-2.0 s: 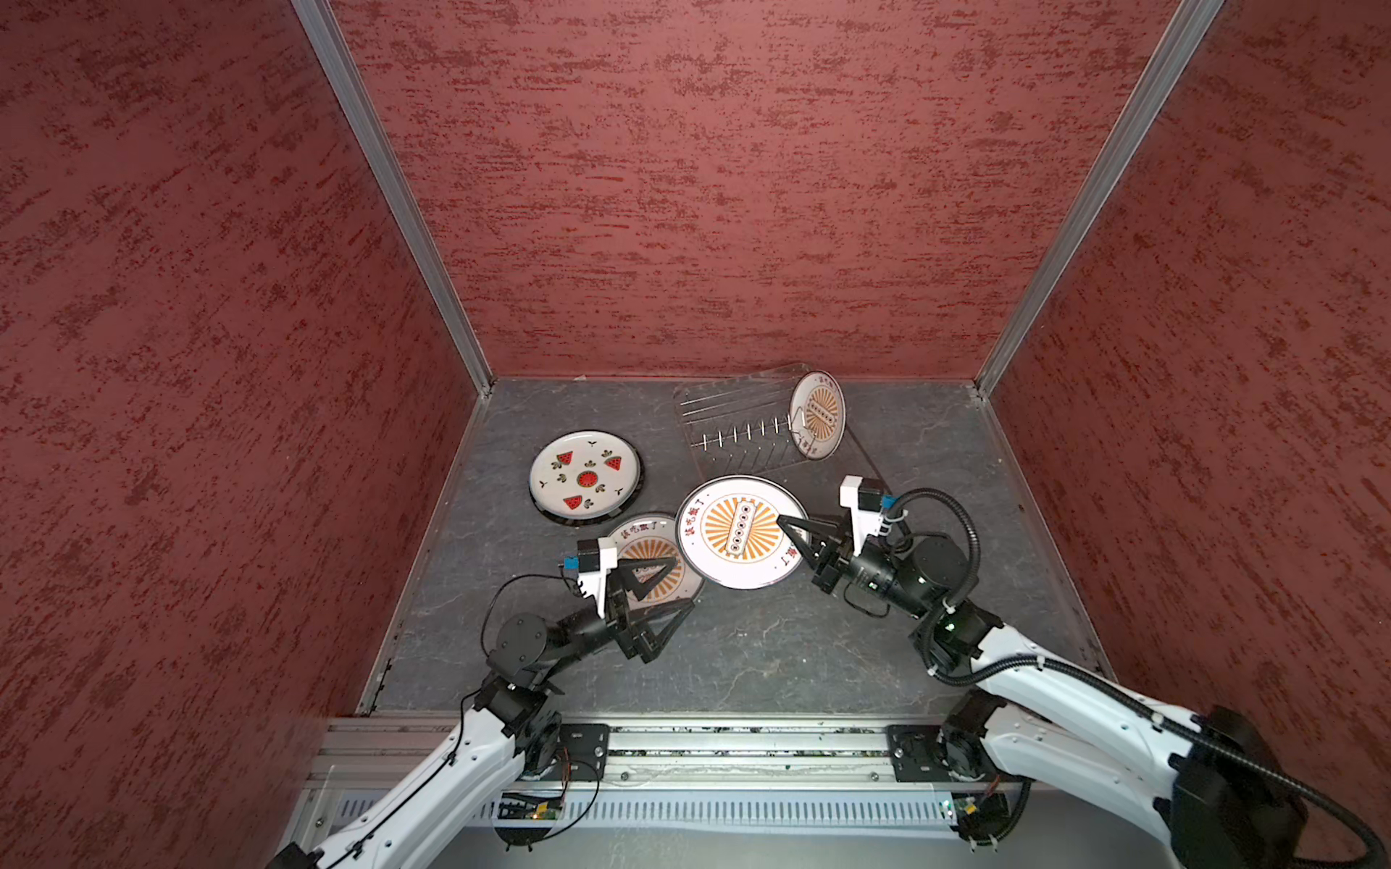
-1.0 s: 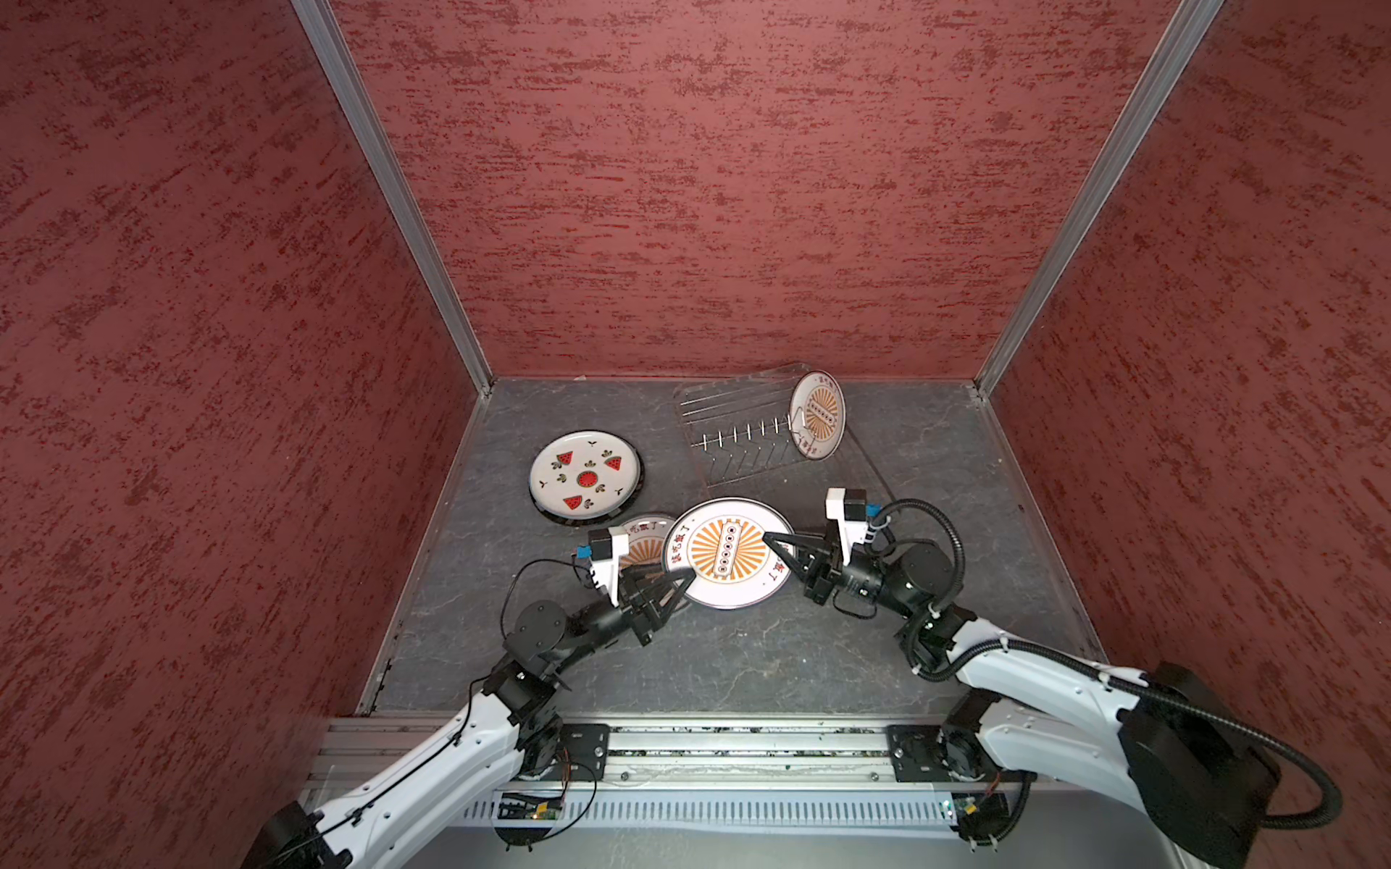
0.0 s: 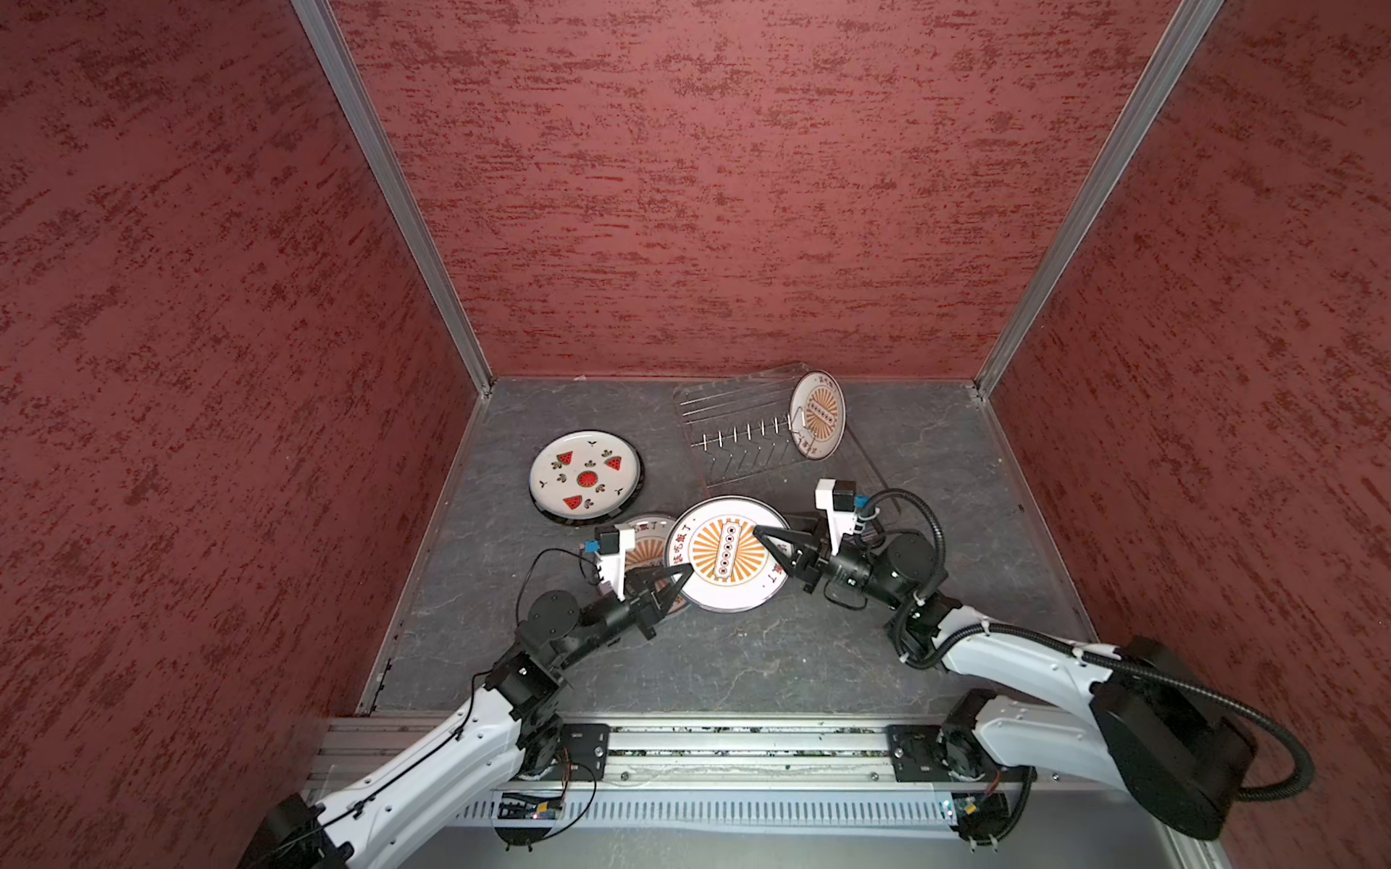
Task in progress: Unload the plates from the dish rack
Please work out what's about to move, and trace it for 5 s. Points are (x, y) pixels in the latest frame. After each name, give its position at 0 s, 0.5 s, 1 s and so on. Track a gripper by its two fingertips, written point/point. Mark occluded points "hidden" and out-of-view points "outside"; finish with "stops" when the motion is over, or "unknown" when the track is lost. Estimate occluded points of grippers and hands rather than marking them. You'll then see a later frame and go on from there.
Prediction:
white plate with orange sunburst: (728, 552) (722, 546) (700, 530) (652, 528) (643, 543) (645, 557) stops
robot's left gripper: (690, 566)/(691, 568) (686, 565)/(688, 566) (660, 553)/(661, 553) (626, 560)/(628, 559) (619, 574)/(620, 573) (620, 586)/(621, 584) (623, 594)/(625, 592) (622, 595)/(628, 584) (608, 590)/(618, 573) stops
robot's right gripper: (755, 529)/(762, 515) (743, 531)/(766, 497) (749, 525)/(774, 493) (726, 521)/(754, 492) (705, 530)/(737, 498) (697, 530)/(733, 499) (691, 533)/(727, 502) stops

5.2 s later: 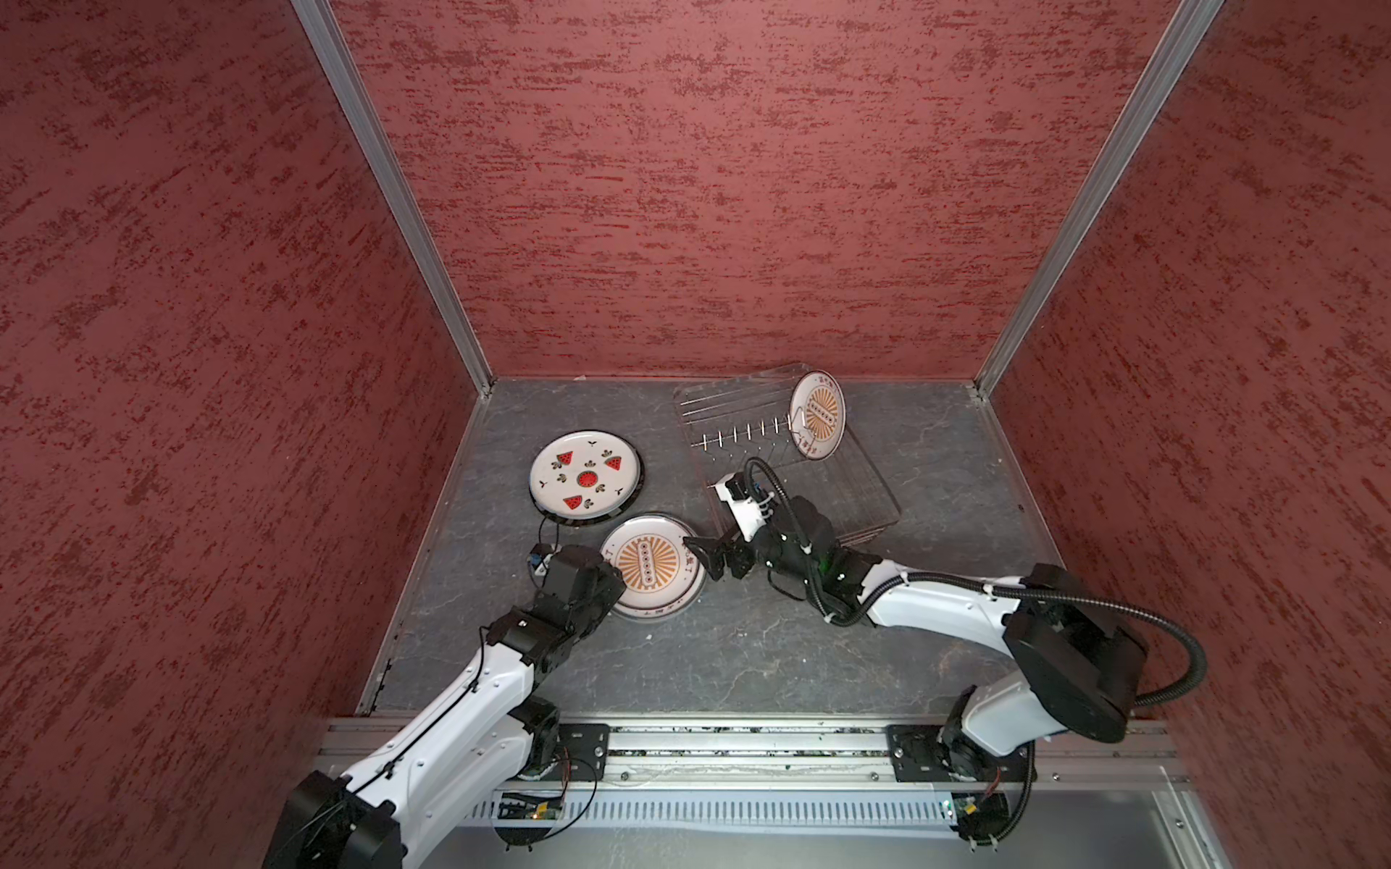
robot's left gripper: (604, 591)/(619, 572) (600, 589)/(615, 570) (605, 561)/(643, 539) (663, 539)/(698, 547) (676, 531)/(708, 546) (670, 525)/(703, 541) stops
robot's right gripper: (684, 541)/(721, 506) (684, 540)/(721, 505) (705, 532)/(743, 499) (766, 471)/(808, 460) (820, 428)/(866, 433) (831, 399)/(861, 404) (837, 404)/(853, 405) (834, 405)/(842, 406) (831, 405)/(836, 405) (837, 400)/(841, 399) (855, 403)/(859, 403)

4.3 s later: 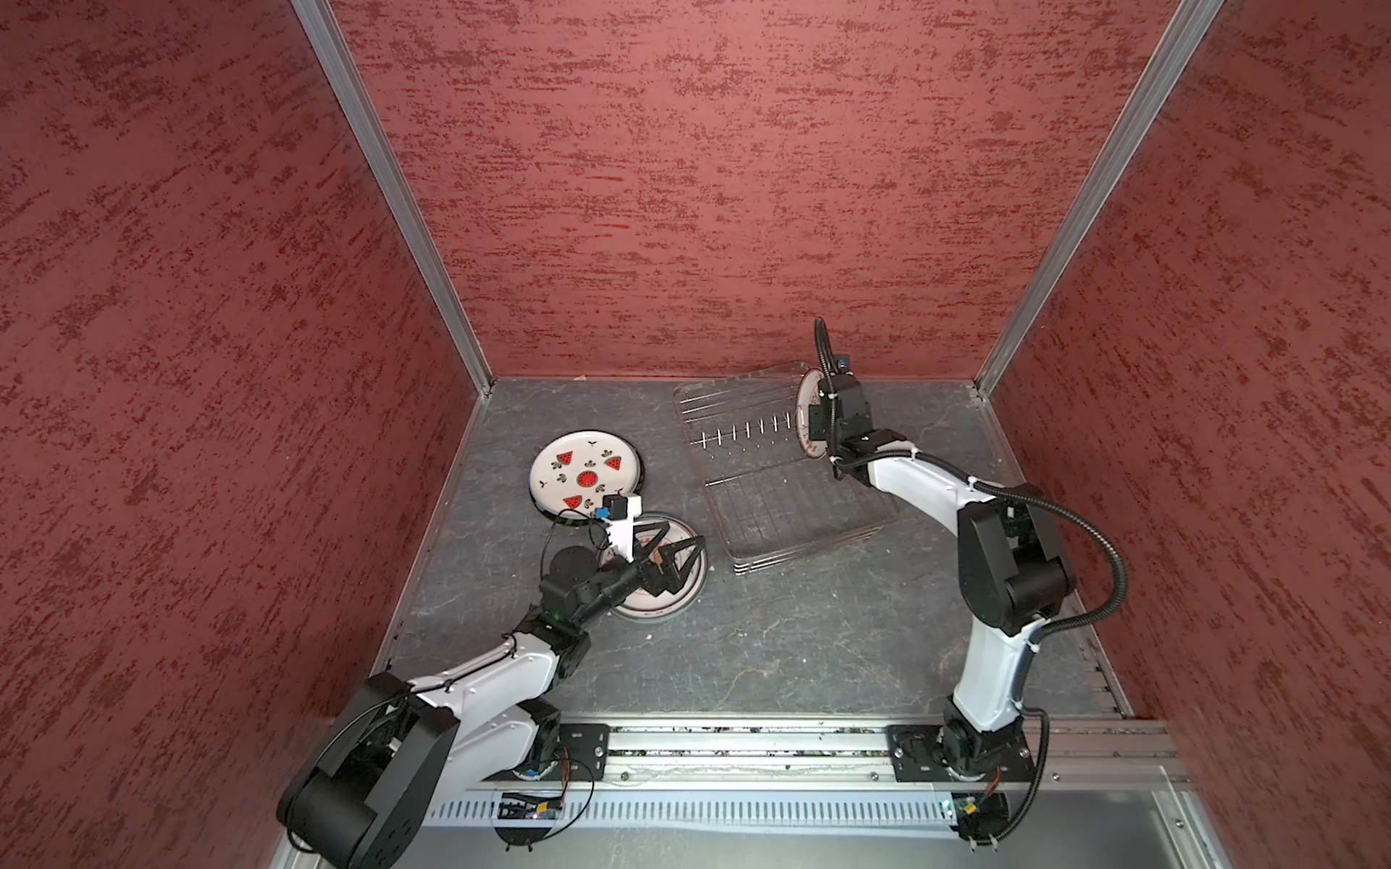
white plate with orange sunburst: (815, 413) (820, 414) (826, 415) (794, 447) (752, 501) (738, 532) (730, 547) (725, 548) (724, 547) (720, 546) (700, 534)
robot's left gripper: (669, 524)/(702, 540) (668, 523)/(701, 538) (662, 521)/(695, 538) (653, 526)/(685, 545) (675, 544)/(701, 570) (673, 548)/(700, 574) (680, 555)/(692, 565) (682, 557)/(684, 559) (683, 560)/(685, 561) (680, 559)/(681, 560) (659, 549)/(660, 549)
robot's right gripper: (833, 405)/(837, 404) (846, 400)/(850, 400) (863, 407)/(867, 408) (820, 436)/(823, 436) (781, 494)/(783, 492) (773, 525)/(774, 522) (762, 533)/(763, 530) (753, 529)/(755, 526) (744, 531)/(748, 522) (737, 544)/(756, 507) (740, 532)/(764, 498)

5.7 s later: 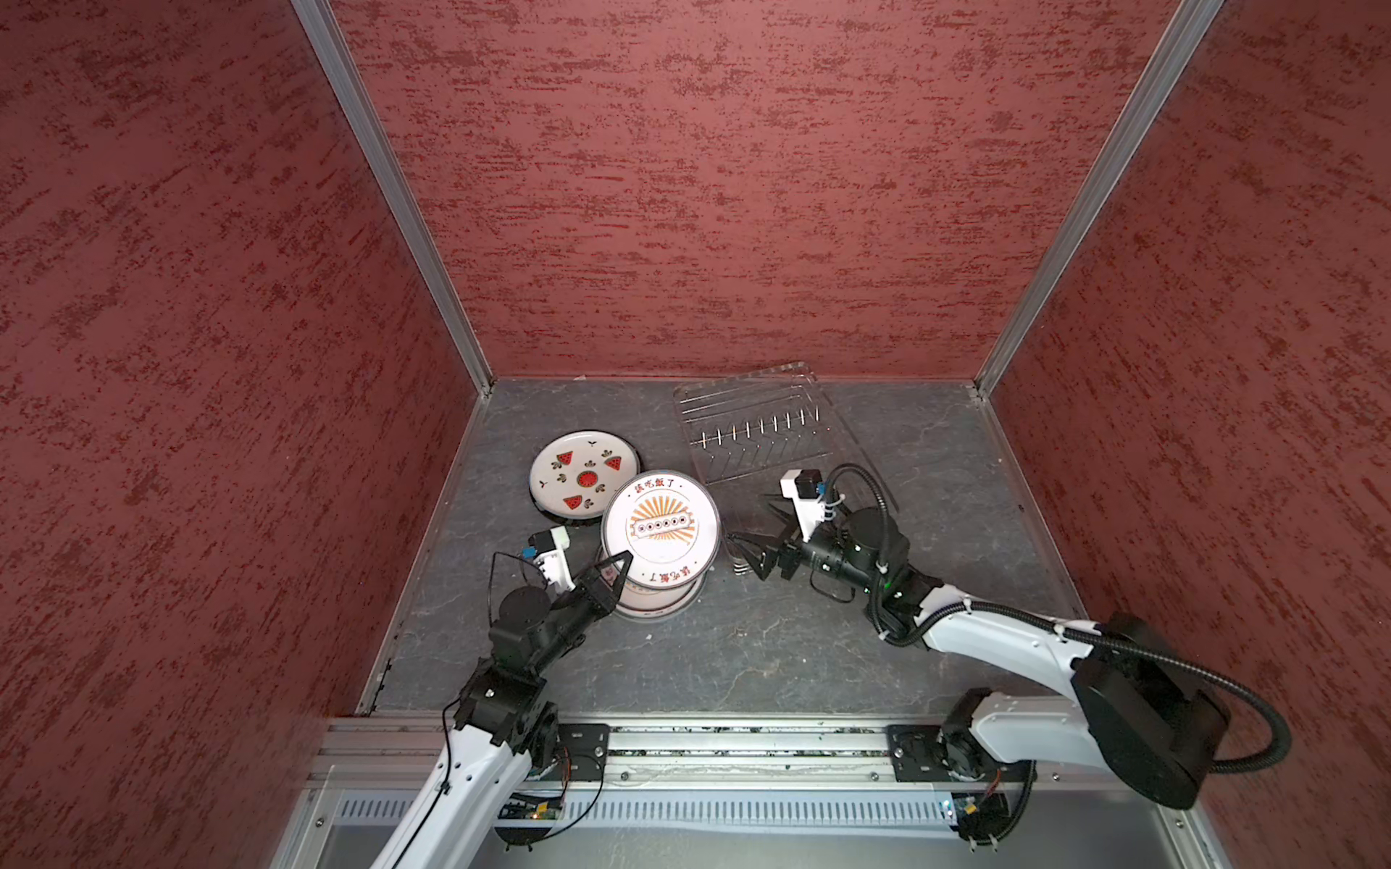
white plate with orange sunburst: (661, 528) (644, 544) (647, 556) stops
robot's left gripper: (629, 556)/(630, 555) (615, 574)/(616, 572) (621, 586)/(623, 583) (619, 587)/(623, 581) (608, 591)/(621, 572) (598, 589)/(614, 570) (598, 588)/(615, 569) (568, 566)/(602, 533) (532, 527)/(577, 497) (492, 528)/(543, 495) (497, 509)/(549, 483)
robot's right gripper: (727, 534)/(756, 500) (712, 536)/(747, 501) (711, 535)/(748, 501) (712, 534)/(749, 500) (711, 533)/(748, 500) (709, 536)/(746, 502) (709, 537)/(745, 503) (729, 503)/(774, 482) (859, 436)/(909, 443) (931, 459)/(985, 485) (922, 483)/(976, 501)

